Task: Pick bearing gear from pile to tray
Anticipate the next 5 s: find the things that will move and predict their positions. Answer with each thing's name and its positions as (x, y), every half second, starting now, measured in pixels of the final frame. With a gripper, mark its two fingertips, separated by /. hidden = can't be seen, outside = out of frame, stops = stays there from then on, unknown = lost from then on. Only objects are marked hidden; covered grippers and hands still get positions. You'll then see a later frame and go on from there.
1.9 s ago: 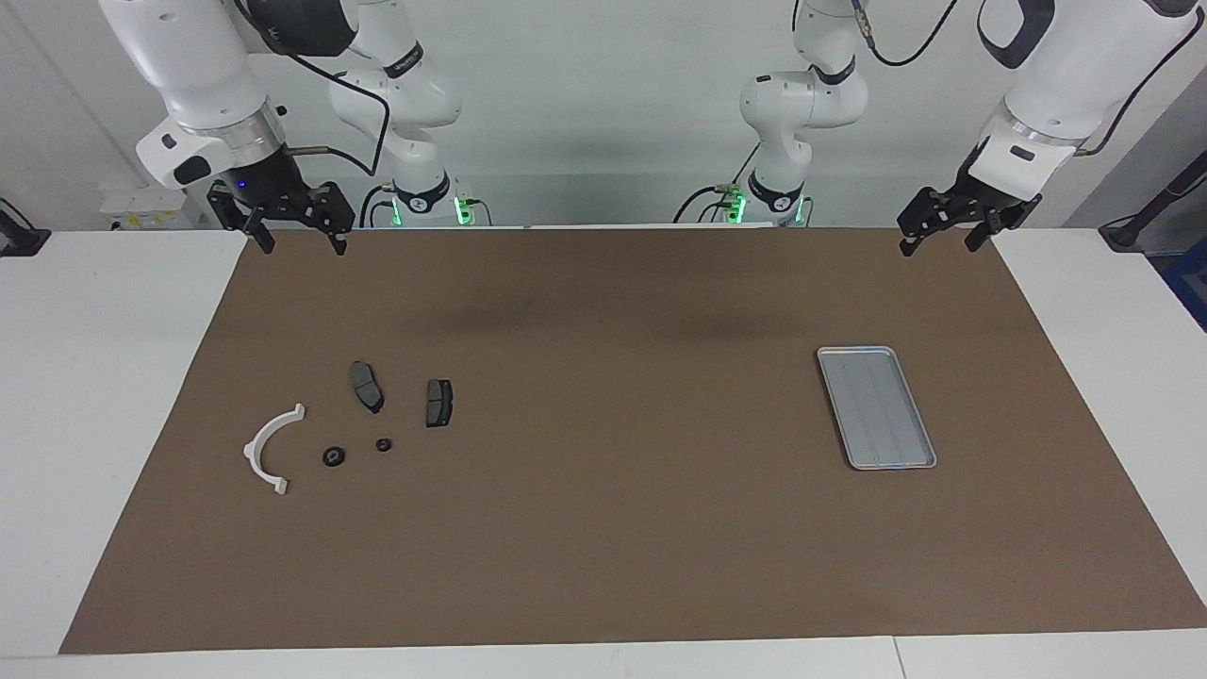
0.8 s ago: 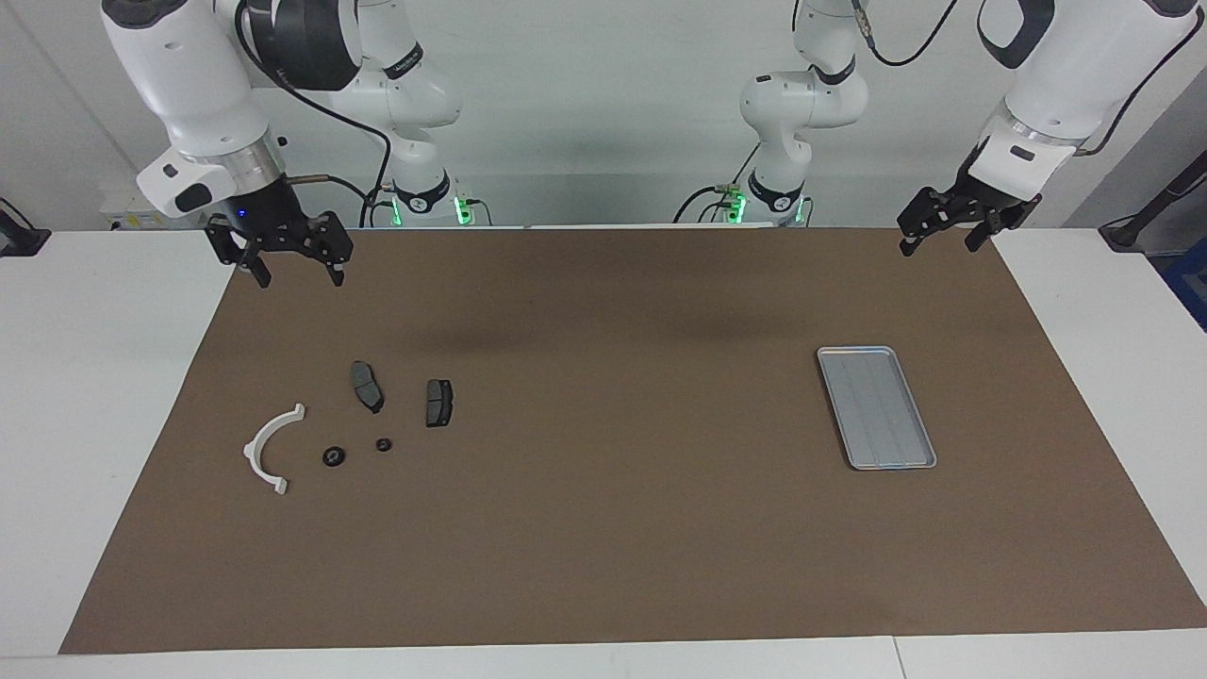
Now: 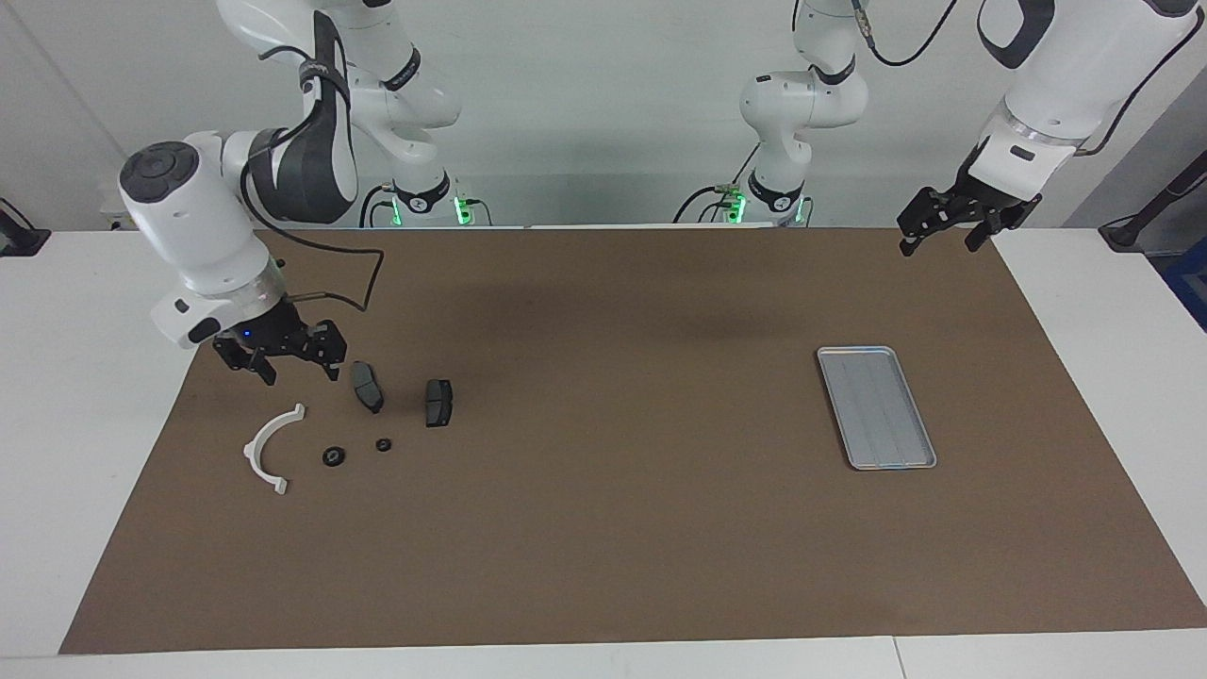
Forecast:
larger black bearing gear: (334, 456) (334, 456) (334, 456) (334, 456) (334, 456) (334, 456) (334, 456) (334, 456) (331, 459) (352, 440) (549, 366)
robot's right gripper: (279, 398)/(337, 394) (295, 439)/(349, 435) (303, 456)/(356, 452) (302, 455)/(355, 449) (295, 453)/(347, 446) (302, 452)/(353, 444) (306, 454)/(357, 447) (311, 456)/(357, 450) (324, 458)/(345, 455) (337, 441)/(360, 439) (541, 365)/(563, 368)

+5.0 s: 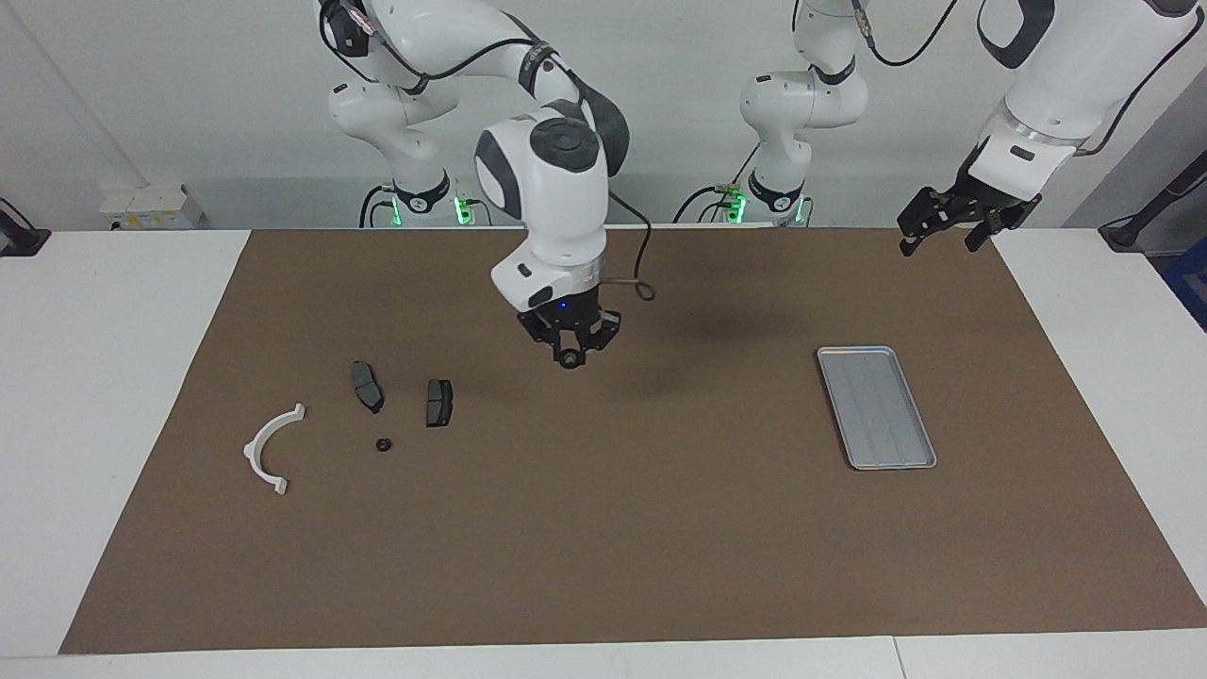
larger black bearing gear: (570, 358) (614, 353) (616, 362) (618, 370) (613, 374) stops
robot's left gripper: (910, 250)/(971, 245) (910, 250)/(971, 245) (910, 250)/(971, 245) (910, 250)/(971, 245) (910, 250)/(971, 245) (909, 250)/(969, 245) (908, 251)/(968, 245) (903, 251)/(963, 246) (878, 259)/(938, 253) (776, 290)/(831, 278) (627, 354)/(675, 335)
robot's right gripper: (556, 358)/(578, 361) (604, 352)/(624, 354) (610, 366)/(629, 368) (608, 372)/(627, 374) (604, 375)/(622, 377) (601, 377)/(619, 378) (600, 379)/(618, 380) (578, 382)/(619, 386) (476, 418)/(523, 417) (361, 443)/(412, 436) (364, 436)/(412, 428)

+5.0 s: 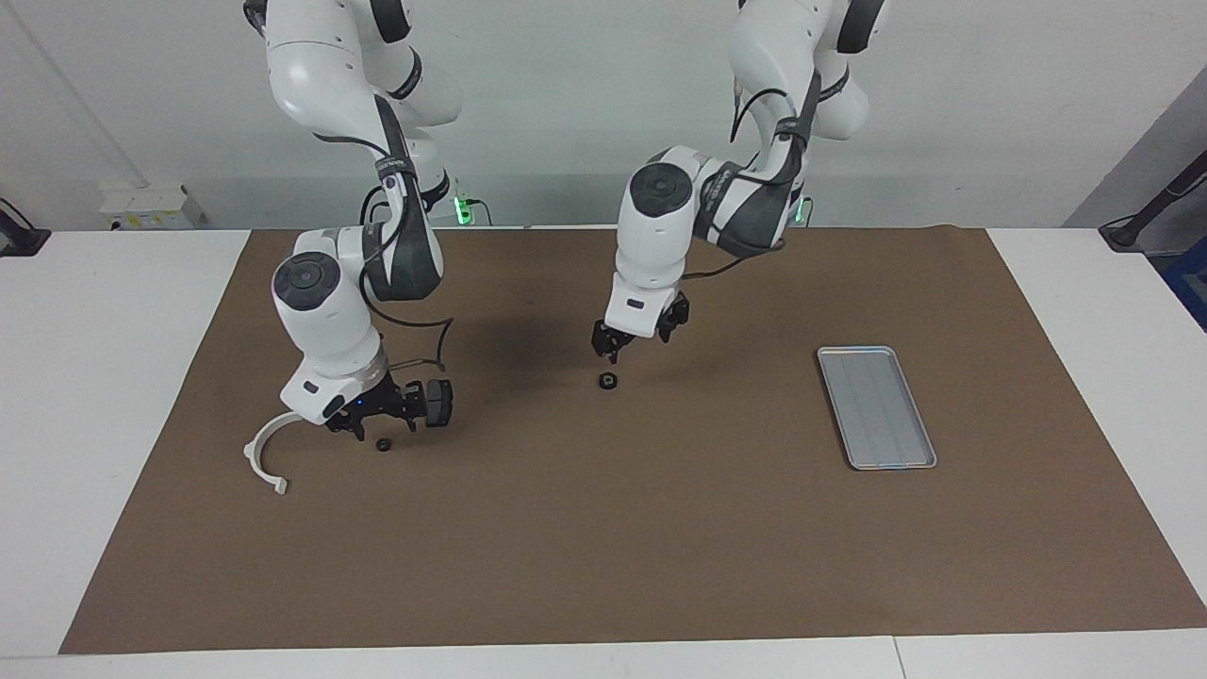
larger black bearing gear: (607, 381) (607, 381) (607, 381) (607, 381) (607, 381) (612, 382) (622, 383) (708, 372) (824, 370) (850, 368) (846, 370)
smaller black bearing gear: (383, 445) (383, 445) (383, 445) (383, 445) (383, 445) (379, 447) (373, 450) (360, 448) (545, 375) (619, 345) (619, 352)
robot's left gripper: (617, 360)/(664, 340) (599, 397)/(643, 377) (591, 391)/(631, 374) (585, 388)/(625, 372) (589, 389)/(624, 375) (600, 386)/(617, 379) (625, 389)/(641, 381) (758, 369)/(775, 362) (845, 378)/(862, 375) stops
robot's right gripper: (364, 436)/(411, 428) (350, 438)/(396, 429) (355, 443)/(401, 434) (361, 444)/(407, 434) (367, 449)/(411, 440) (385, 449)/(398, 446) (363, 455)/(377, 452) (367, 444)/(384, 441) (554, 379)/(569, 379) (605, 358)/(619, 358) (607, 359)/(619, 359)

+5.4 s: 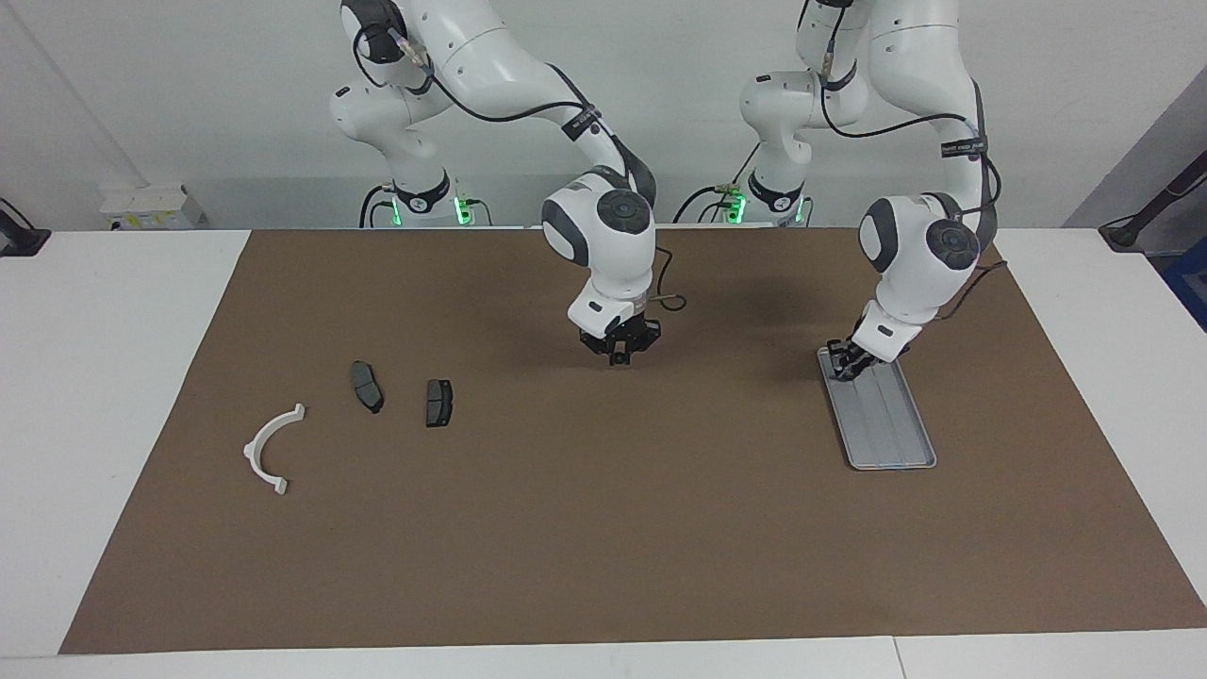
robot's left gripper: (840, 374)/(857, 373) (837, 375)/(854, 374) (837, 375)/(861, 373) (851, 374)/(876, 371) (761, 375)/(786, 368) (602, 368)/(626, 360) (600, 374)/(623, 365) stops
robot's right gripper: (614, 362)/(626, 361) (608, 368)/(620, 367) (606, 371)/(618, 371) (599, 374)/(632, 373) (451, 426)/(511, 415) (270, 384)/(344, 366) (245, 308)/(319, 299) (252, 265)/(326, 259) (272, 255)/(345, 250) stops

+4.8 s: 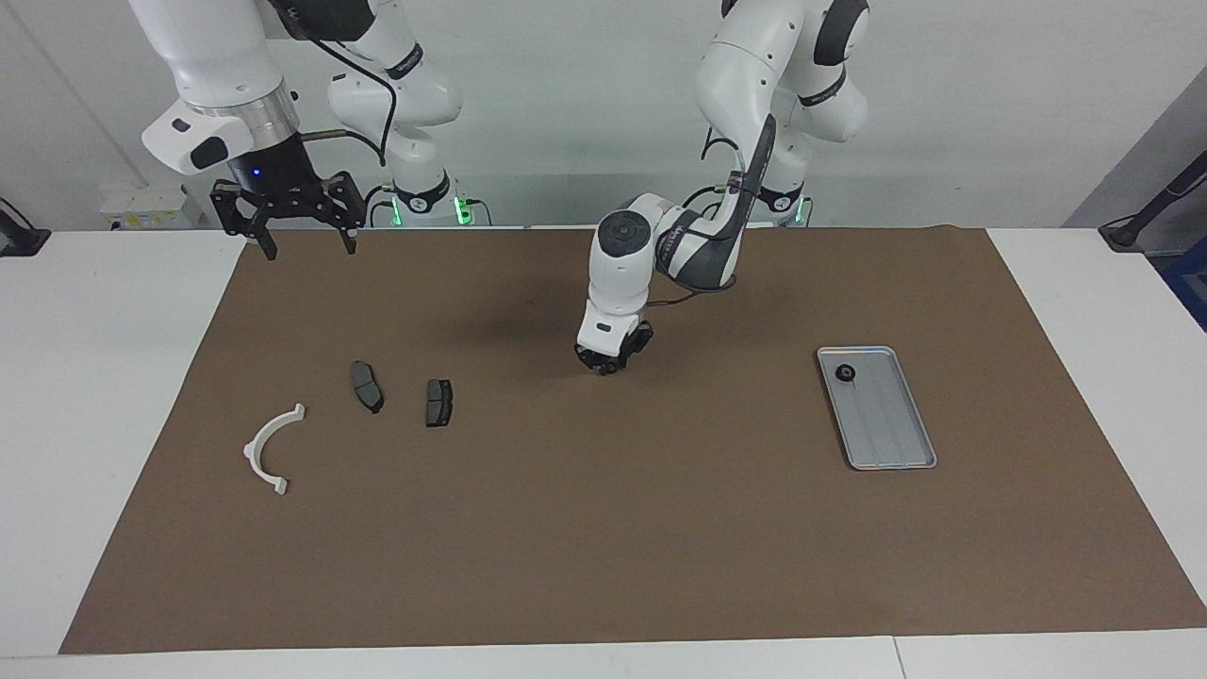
smaller black bearing gear: (611, 368) (611, 368) (642, 379) (775, 393) (864, 406) (882, 410) stops
robot's left gripper: (601, 373)/(620, 366) (603, 371)/(614, 367) (635, 381)/(647, 376) (784, 401)/(796, 396) (878, 409)/(890, 406) (882, 411)/(894, 409) (877, 414)/(888, 411) (871, 414)/(895, 409) (886, 406)/(933, 396) (914, 312)/(966, 304) (912, 283)/(964, 275)
robot's right gripper: (276, 254)/(350, 249) (274, 252)/(347, 247) (278, 248)/(351, 245) (286, 245)/(358, 243) (258, 245)/(329, 247) (242, 244)/(312, 248) stops

